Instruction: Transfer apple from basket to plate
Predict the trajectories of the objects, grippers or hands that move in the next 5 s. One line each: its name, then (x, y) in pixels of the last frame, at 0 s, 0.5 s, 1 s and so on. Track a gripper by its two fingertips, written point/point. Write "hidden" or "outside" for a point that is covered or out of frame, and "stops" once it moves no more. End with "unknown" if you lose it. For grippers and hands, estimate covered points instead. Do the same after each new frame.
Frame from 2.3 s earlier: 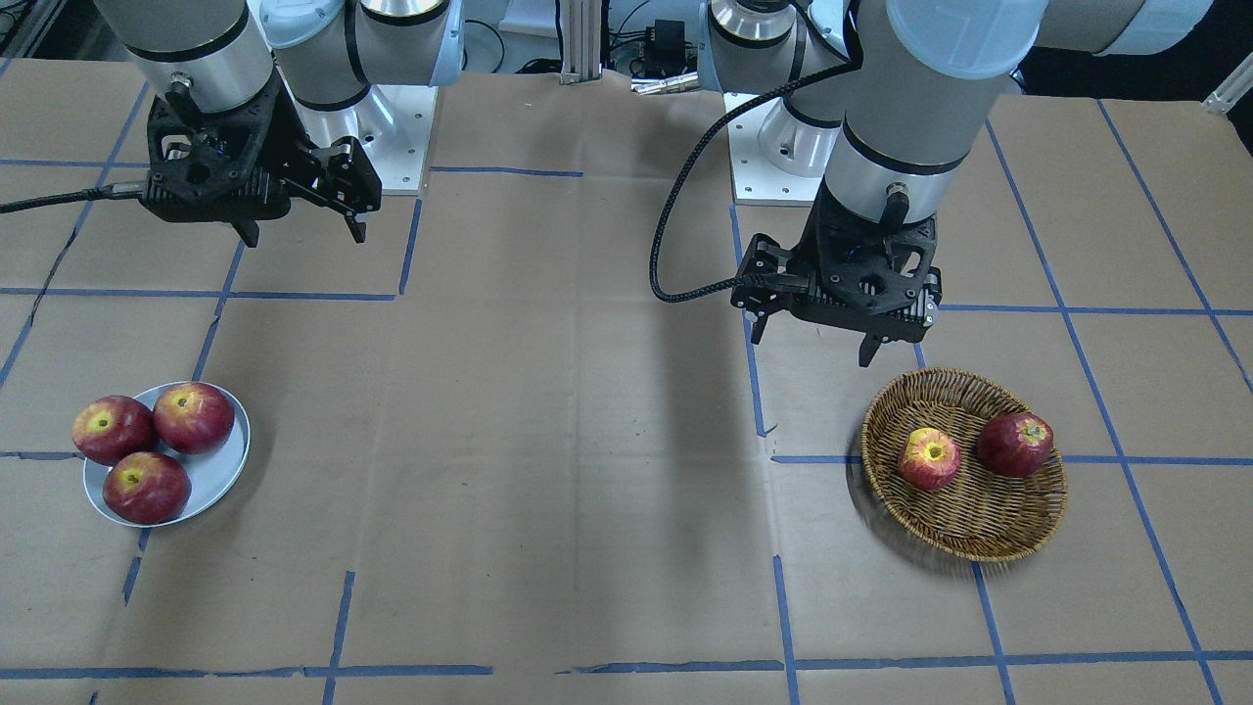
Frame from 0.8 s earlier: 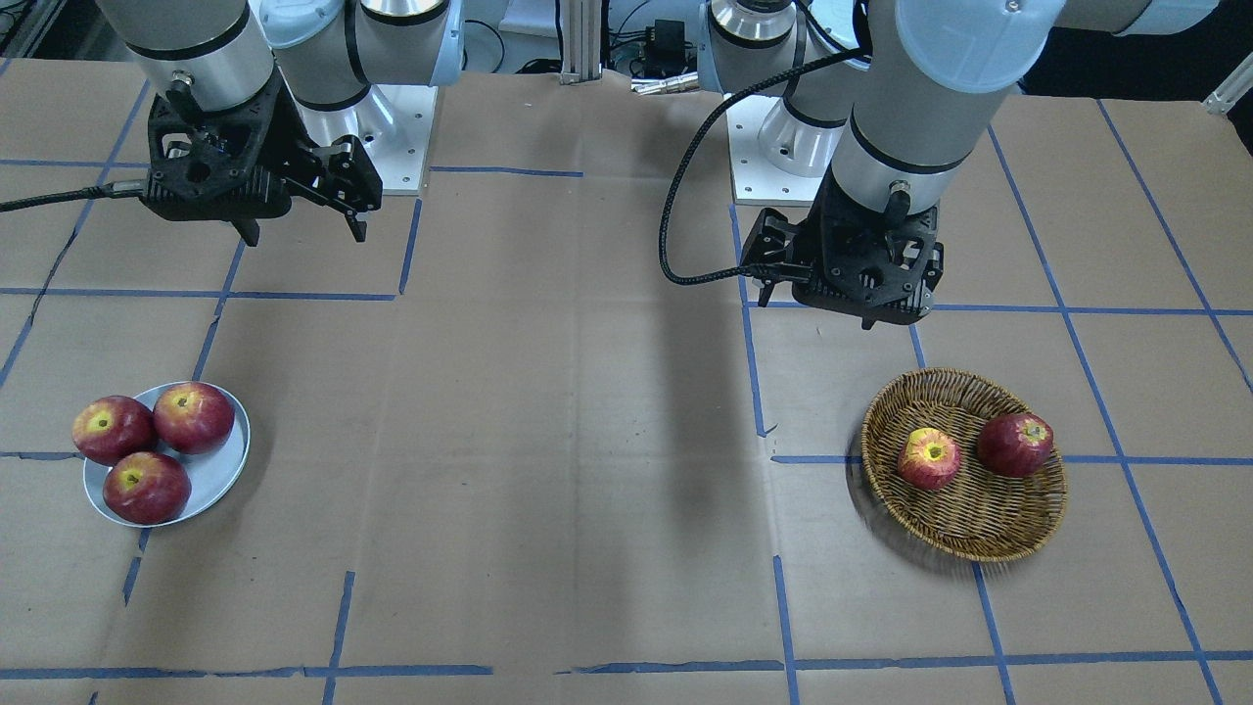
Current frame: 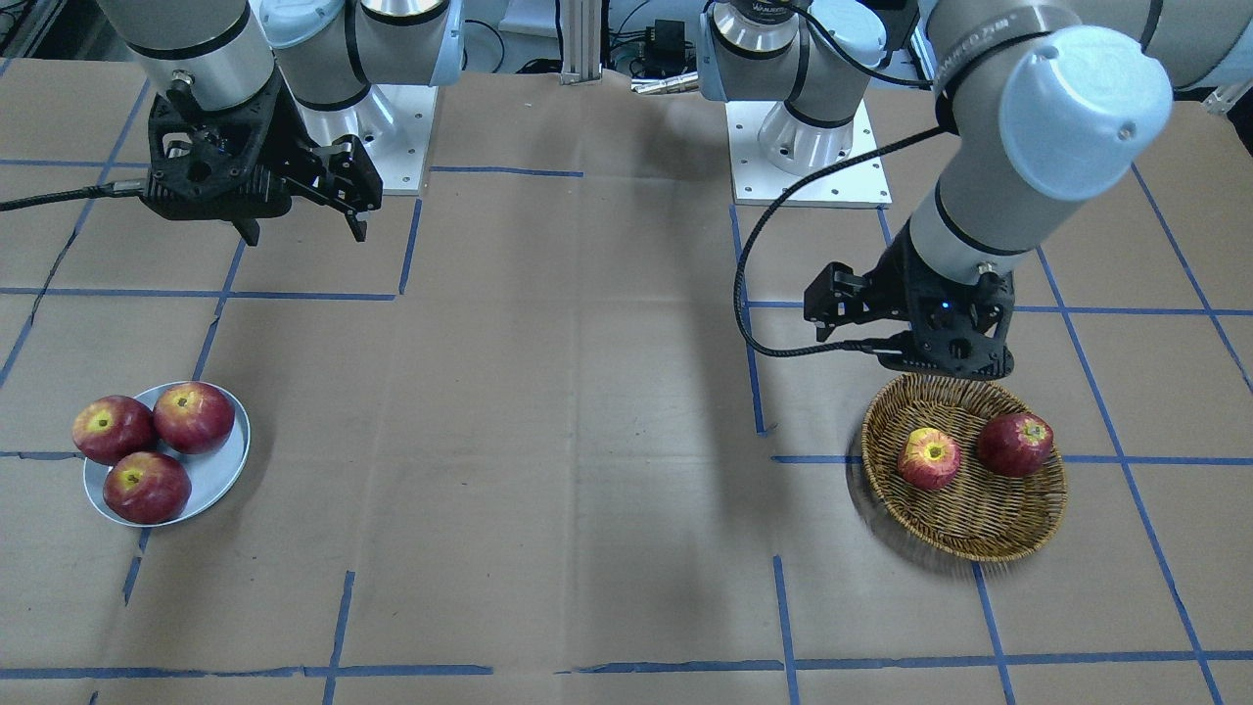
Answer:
red-yellow apple: (930, 458) (930, 458) (930, 458) (930, 458) (930, 458) (930, 458) (930, 458) (930, 458) (869, 448) (797, 435) (692, 447)
robot's left gripper: (908, 344)/(820, 331) (946, 435)/(859, 418) (990, 486)/(910, 456) (989, 495)/(915, 468) (979, 474)/(908, 450) (969, 474)/(901, 449) (962, 482)/(896, 456) (949, 482)/(899, 462) (954, 490)/(916, 474) (852, 465)/(809, 451) (667, 458)/(623, 447)

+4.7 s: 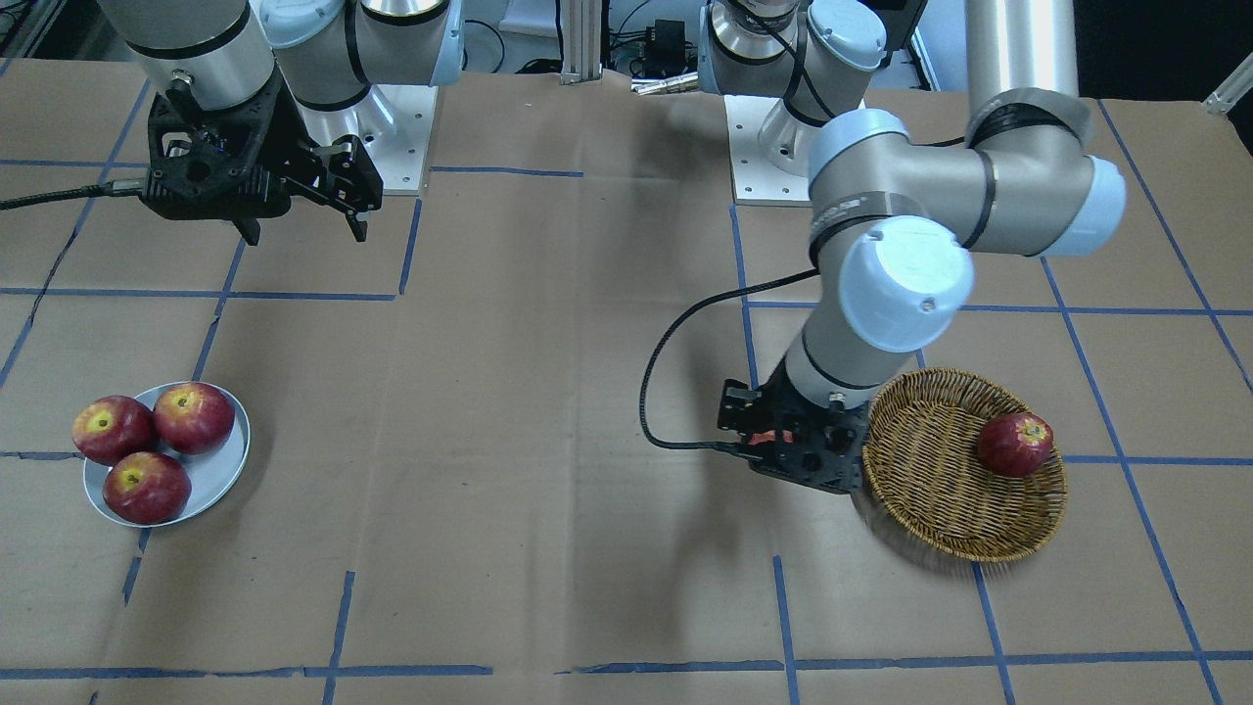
red-yellow apple: (771, 431) (649, 456) (569, 474) stops
robot's left gripper: (786, 454)/(743, 442) (623, 472)/(581, 462) (593, 491)/(551, 480) (590, 489)/(547, 477) (591, 490)/(542, 477) (599, 490)/(528, 472) (658, 470)/(580, 447) (832, 421)/(745, 394) (927, 351)/(835, 332) (916, 354)/(827, 336) (847, 369)/(760, 342)
robot's right gripper: (363, 236)/(266, 240) (362, 236)/(265, 240) (362, 236)/(265, 240) (362, 236)/(265, 240) (362, 236)/(265, 240) (362, 236)/(265, 240) (363, 236)/(266, 240) (367, 250)/(271, 253) (452, 309)/(358, 309) (571, 390)/(483, 386) (596, 415)/(512, 411)

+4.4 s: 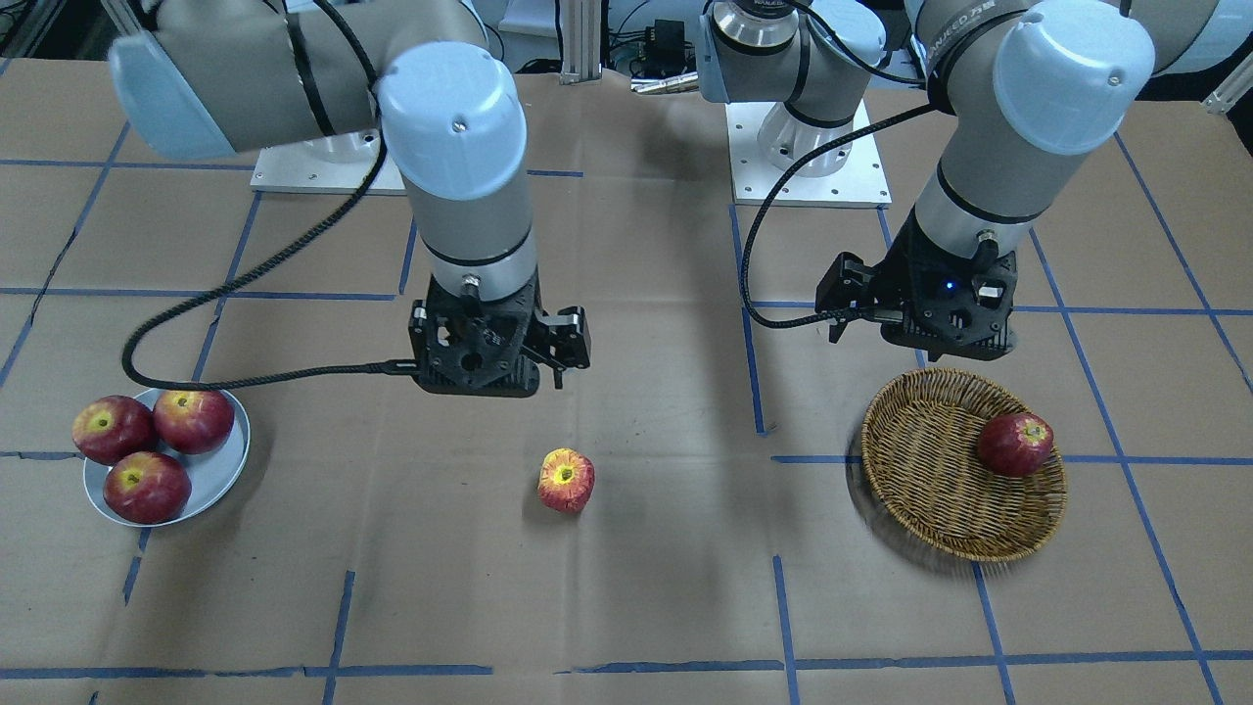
robot's left gripper: (923, 353)/(834, 336) (854, 364)/(766, 338) (847, 367)/(758, 340) (861, 357)/(769, 331) (884, 377)/(787, 354) (881, 378)/(785, 356) (860, 370)/(765, 351) (862, 362)/(767, 346) (872, 363)/(777, 350) (878, 360)/(782, 347) (886, 358)/(795, 346)
robot's right gripper: (550, 373)/(461, 369) (596, 415)/(511, 410) (597, 416)/(512, 412) (597, 416)/(512, 412) (597, 416)/(512, 412) (597, 416)/(512, 412) (599, 459)/(518, 455) (562, 416)/(477, 416) (547, 406)/(464, 405) (590, 439)/(512, 437) (599, 469)/(525, 466)

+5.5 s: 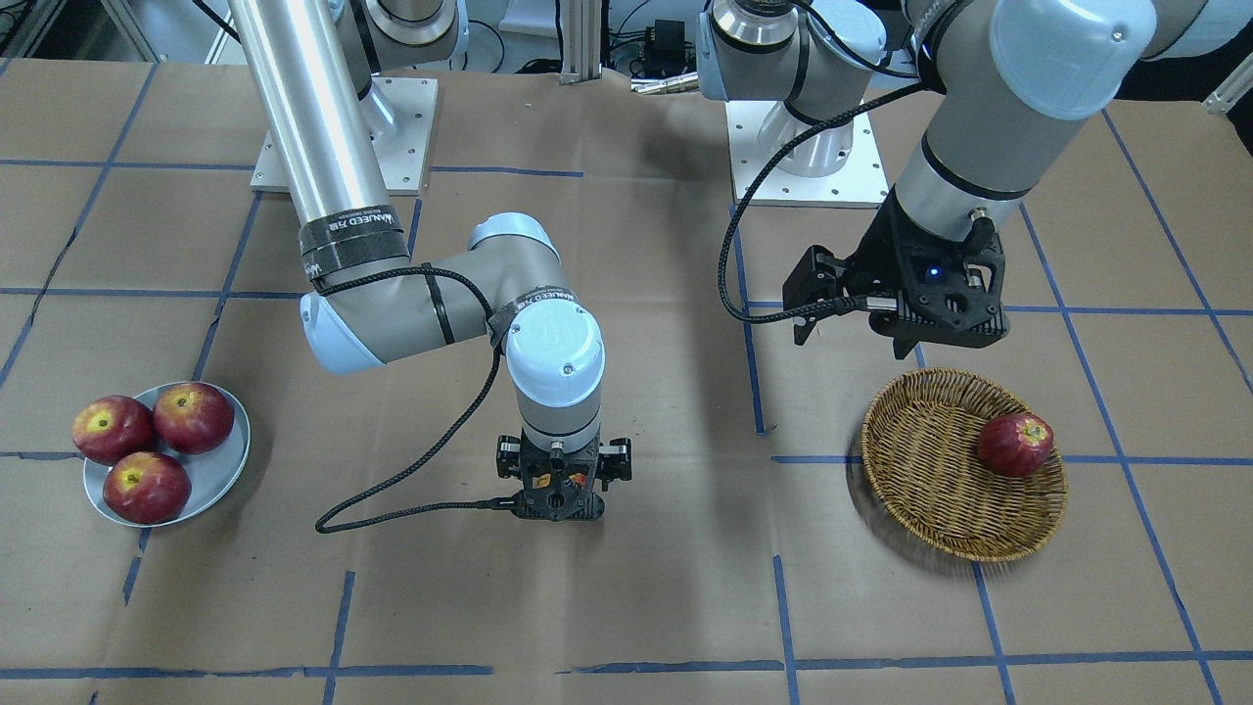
red-yellow apple: (566, 480) (521, 469) (476, 458) (391, 441) (186, 403) (107, 394) (112, 405) (117, 416) stops
robot's left gripper: (891, 352)/(800, 339) (873, 347)/(781, 332) (872, 340)/(779, 326) (871, 340)/(778, 326) (867, 347)/(776, 333) stops
robot's right gripper: (604, 479)/(534, 477) (592, 485)/(547, 484) (544, 462)/(497, 462) (366, 426)/(315, 432) (204, 395)/(151, 405) (136, 386)/(86, 397) (161, 396)/(113, 405) (159, 422)/(106, 432) (169, 410)/(84, 426) (184, 349)/(90, 367) (290, 264)/(197, 278)

